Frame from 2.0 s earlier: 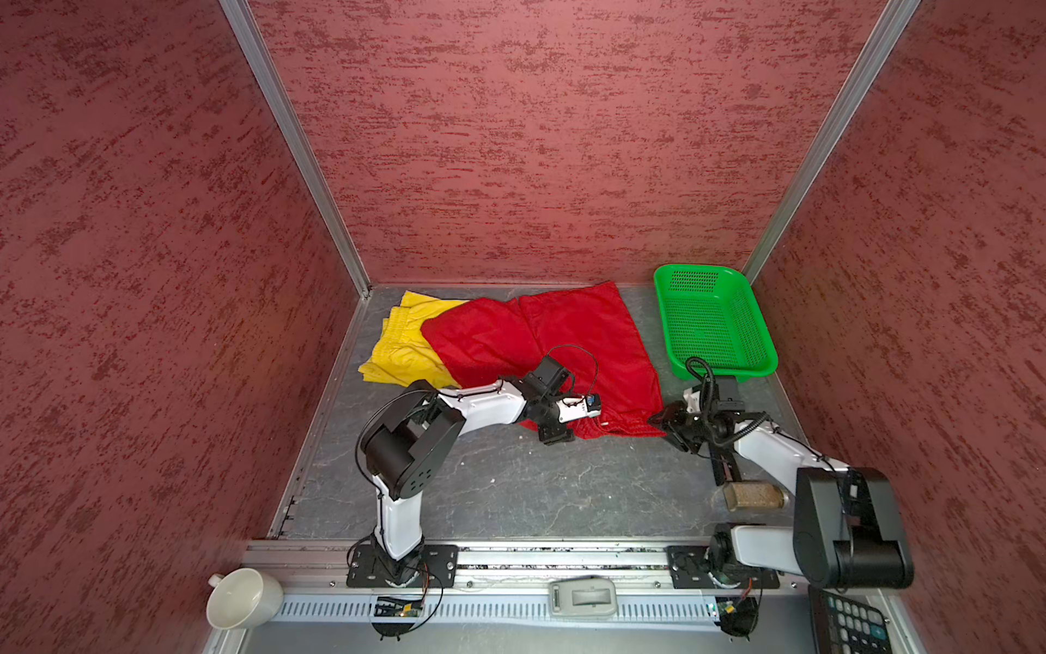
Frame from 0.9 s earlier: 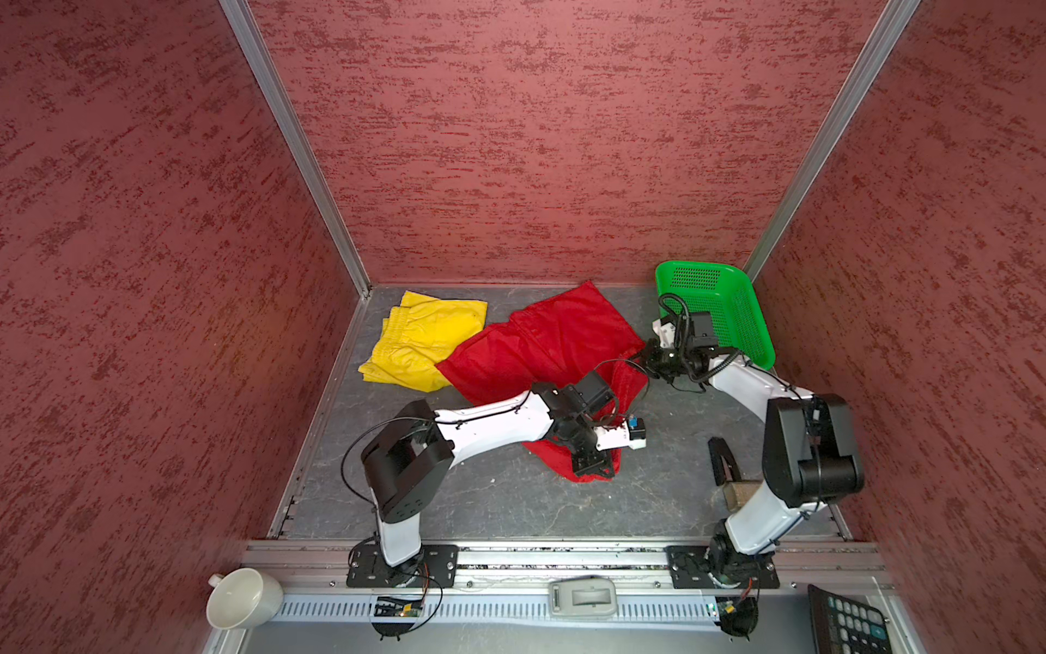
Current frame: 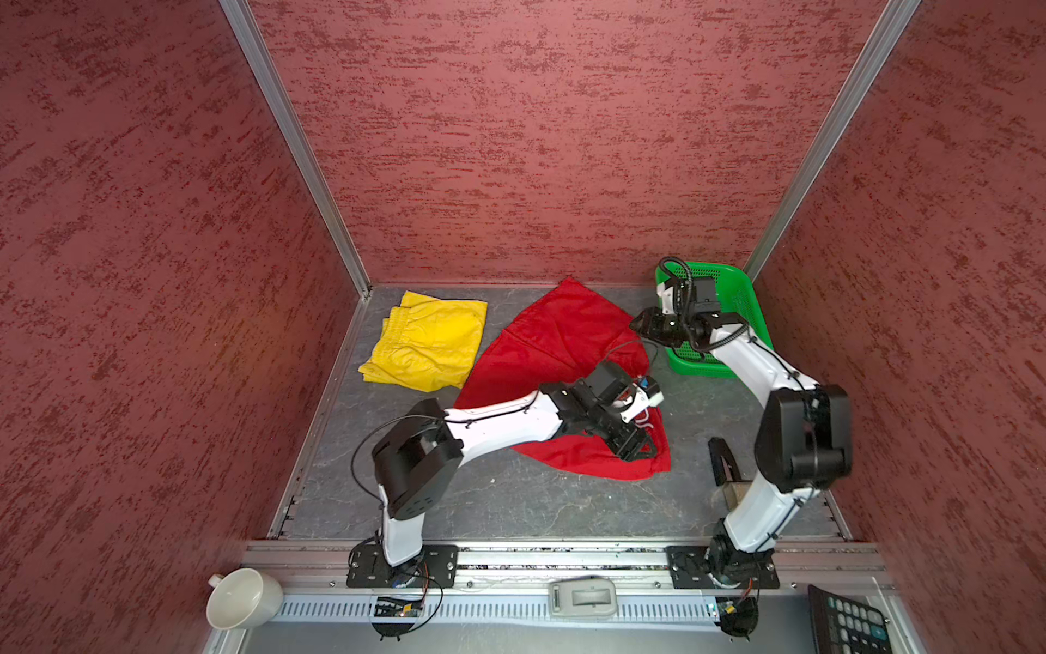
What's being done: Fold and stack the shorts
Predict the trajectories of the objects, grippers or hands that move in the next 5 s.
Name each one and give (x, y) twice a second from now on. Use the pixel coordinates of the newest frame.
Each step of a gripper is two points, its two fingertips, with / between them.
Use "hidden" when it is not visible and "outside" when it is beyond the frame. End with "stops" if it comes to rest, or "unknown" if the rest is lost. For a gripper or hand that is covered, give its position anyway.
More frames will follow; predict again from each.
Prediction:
robot's left gripper: (636, 433)/(654, 452) (592, 428)/(611, 439) (574, 418)/(595, 422) (579, 418)/(598, 422) (633, 456)/(645, 476) (635, 476)/(635, 476) (633, 463)/(633, 463) (627, 448)/(637, 464) (541, 397)/(564, 398) (445, 434)/(461, 414) (448, 435)/(459, 419)
robot's right gripper: (630, 324)/(643, 330) (656, 405)/(674, 415) (644, 458)/(661, 475) (651, 453)/(668, 472) (650, 449)/(664, 469) (652, 452)/(668, 473) (641, 446)/(653, 469) (639, 458)/(646, 474) (646, 472)/(647, 473) stops

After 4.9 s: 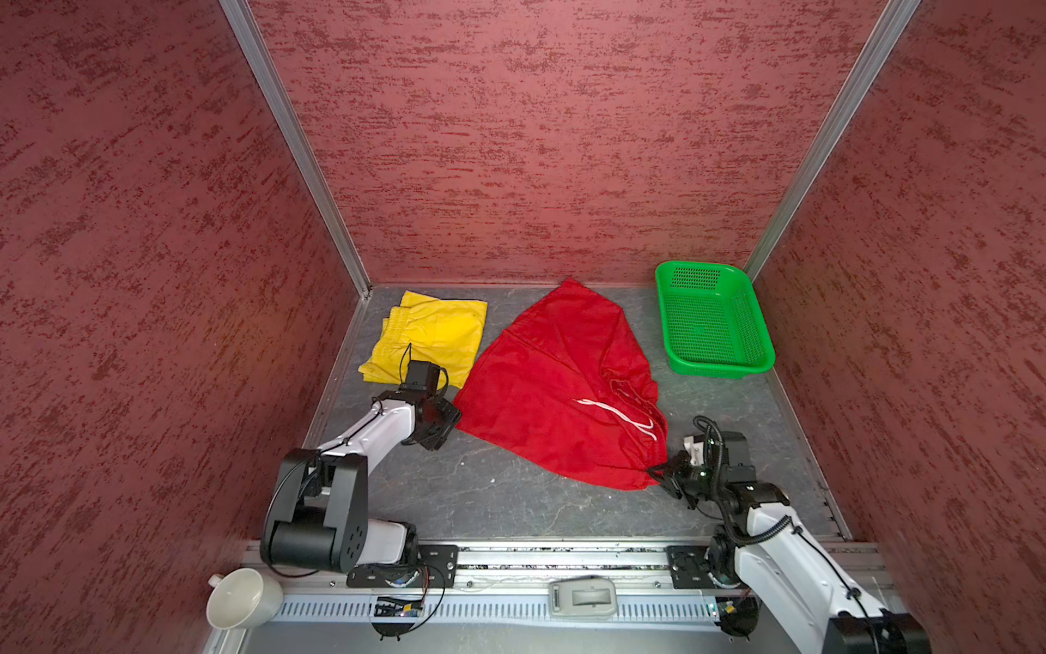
red shorts: (570, 389) (570, 390) (572, 380) (577, 361) (562, 360) (547, 360) (532, 326) (552, 364) (572, 412) (567, 391) (567, 384)
robot's left gripper: (446, 437)/(457, 421) (452, 423)/(461, 409) (450, 405)/(450, 404) (416, 338)/(417, 337) (360, 296)/(361, 295) (384, 251)/(385, 251) (370, 219)/(371, 219) (411, 397)/(412, 397) (418, 423)/(419, 423) (437, 349)/(438, 348) (466, 308)/(467, 308)
robot's right gripper: (647, 471)/(647, 472) (648, 473)/(649, 474) (653, 437)/(654, 438) (672, 346)/(672, 347) (717, 293)/(717, 293) (637, 264)/(638, 264) (639, 229)/(640, 230) (641, 421)/(642, 422) (652, 492)/(653, 493) (647, 471)/(648, 472) (659, 445)/(660, 446)

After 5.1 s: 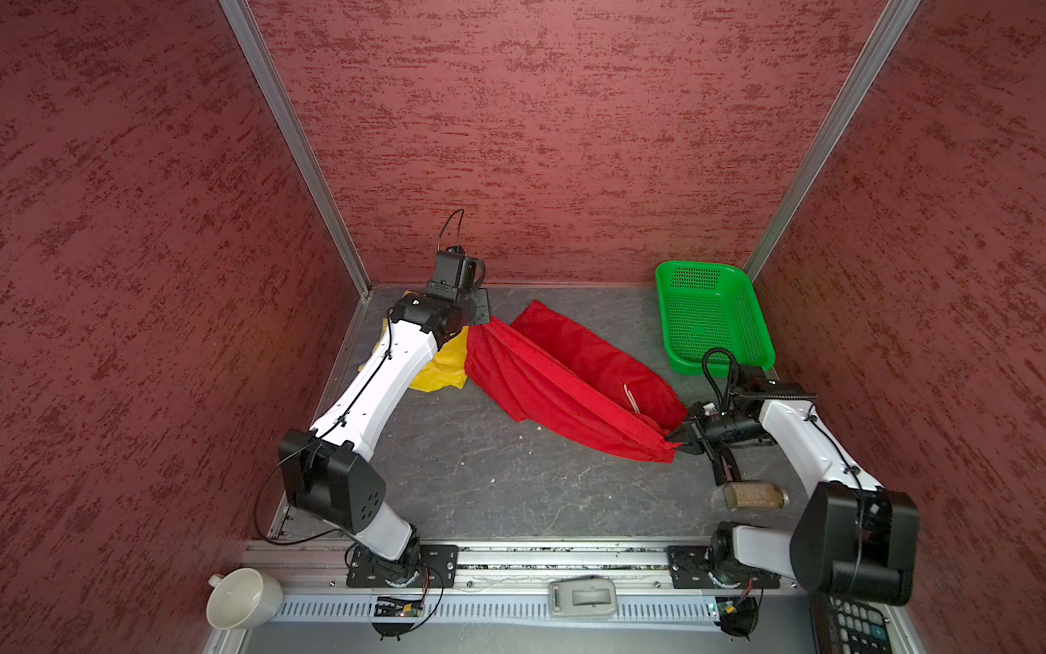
red shorts: (567, 383) (572, 378) (574, 376) (572, 380) (575, 380) (579, 378) (580, 378) (580, 378) (585, 382) (586, 394) (582, 399)
robot's left gripper: (472, 303)/(473, 303) (484, 287)/(485, 287) (481, 291)/(482, 291) (473, 305)/(474, 305) (487, 298)/(488, 298) (507, 298)/(507, 298) (505, 305)/(524, 301) (509, 321)/(510, 321) (503, 377)/(503, 377) (490, 417)/(491, 417) (493, 400)/(494, 400)
robot's right gripper: (661, 444)/(662, 445) (667, 436)/(667, 438) (669, 434)/(670, 435) (669, 438)/(669, 439) (669, 427)/(670, 428) (670, 414)/(671, 416) (682, 385)/(684, 402) (685, 382)/(689, 389) (650, 437)/(651, 437) (674, 453)/(675, 455) (642, 428)/(645, 431)

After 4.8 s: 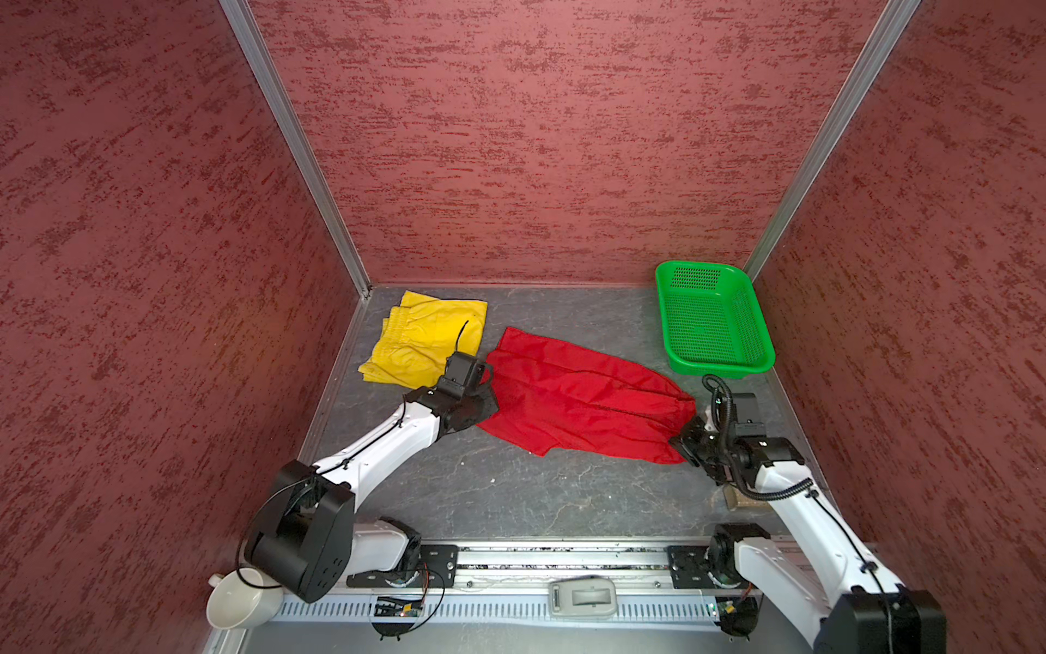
red shorts: (582, 399) (582, 399) (582, 402) (579, 401) (576, 401) (580, 401) (572, 414) (566, 419) (565, 419) (563, 422) (561, 430)
robot's left gripper: (488, 406)/(489, 406) (496, 413)/(496, 413) (494, 414)/(494, 414) (487, 418)/(487, 418) (500, 384)/(501, 384) (489, 421)/(490, 421) (468, 445)/(471, 444) (450, 461)/(462, 449) (458, 455)/(466, 447) (447, 450)/(448, 449) (437, 473)/(449, 460)
robot's right gripper: (668, 440)/(670, 443) (596, 421)/(603, 426) (557, 394)/(565, 399) (579, 330)/(586, 335) (594, 375)/(598, 377) (636, 404)/(640, 407) (645, 420)/(652, 425) (604, 435)/(611, 440) (602, 441)/(609, 447) (619, 438)/(626, 443) (618, 450)/(627, 456)

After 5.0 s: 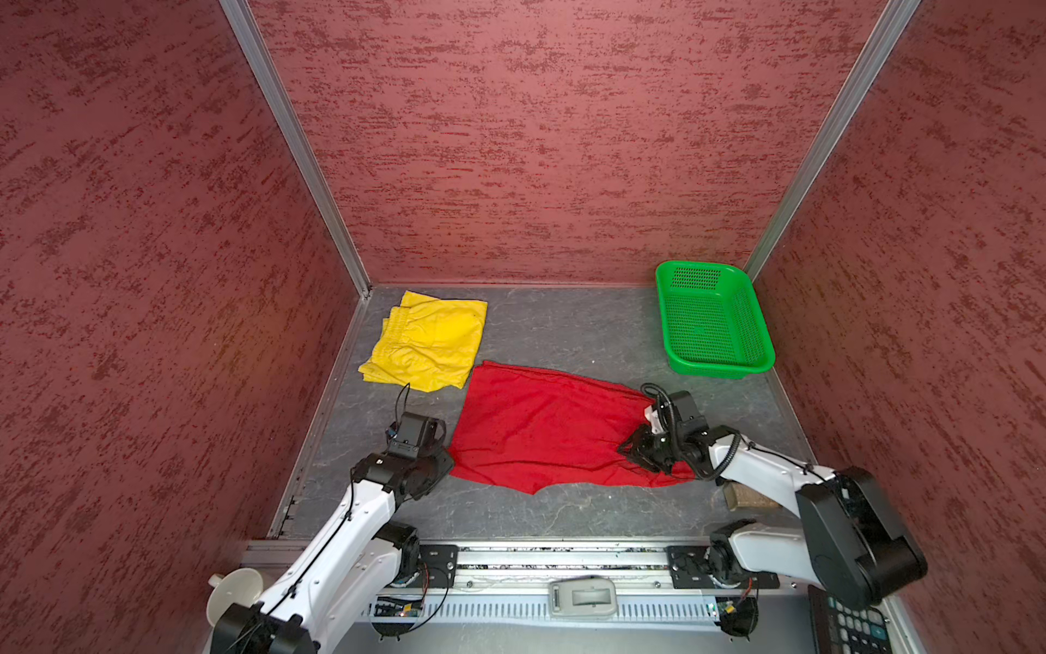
robot's left gripper: (437, 473)/(449, 460) (469, 422)/(481, 417) (487, 434)/(488, 434) (479, 438)/(491, 434) (574, 377)/(595, 390) (651, 407)/(665, 431) (658, 425)/(668, 452) (669, 437)/(676, 467) (680, 446)/(685, 478) (672, 458)/(673, 468) (666, 445)/(667, 452)
robot's right gripper: (618, 450)/(627, 456) (640, 399)/(647, 407) (603, 395)/(610, 401) (612, 383)/(619, 390) (691, 358)/(698, 367) (708, 391)/(713, 403) (712, 393)/(718, 405) (710, 401)/(715, 414) (709, 401)/(715, 416) (701, 405)/(708, 427) (681, 426)/(685, 452)

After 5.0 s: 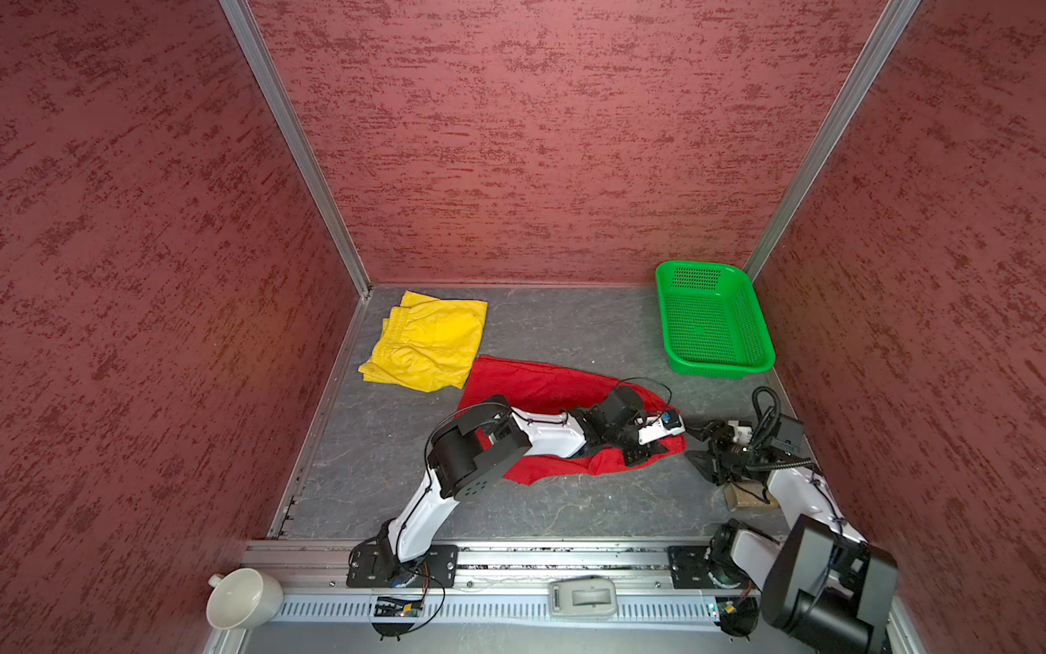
red shorts: (564, 420) (567, 422) (582, 422) (601, 414) (593, 408) (577, 411) (561, 414) stops
robot's left gripper: (666, 445)/(667, 452) (673, 449)/(674, 459) (657, 421)/(665, 443) (551, 380)/(569, 385) (514, 418)/(527, 416) (514, 422)/(523, 420) (478, 402)/(497, 395) (482, 415)/(504, 404) (493, 425)/(517, 415) (518, 423)/(533, 419) (523, 413)/(525, 413)
robot's right gripper: (681, 426)/(685, 451) (669, 426)/(672, 450) (675, 424)/(676, 428) (693, 381)/(696, 384) (649, 353)/(653, 355) (562, 366)/(566, 366) (512, 367)/(532, 373) (564, 393)/(574, 399) (577, 429)/(582, 432) (575, 430)/(578, 432) (578, 426)/(588, 433)

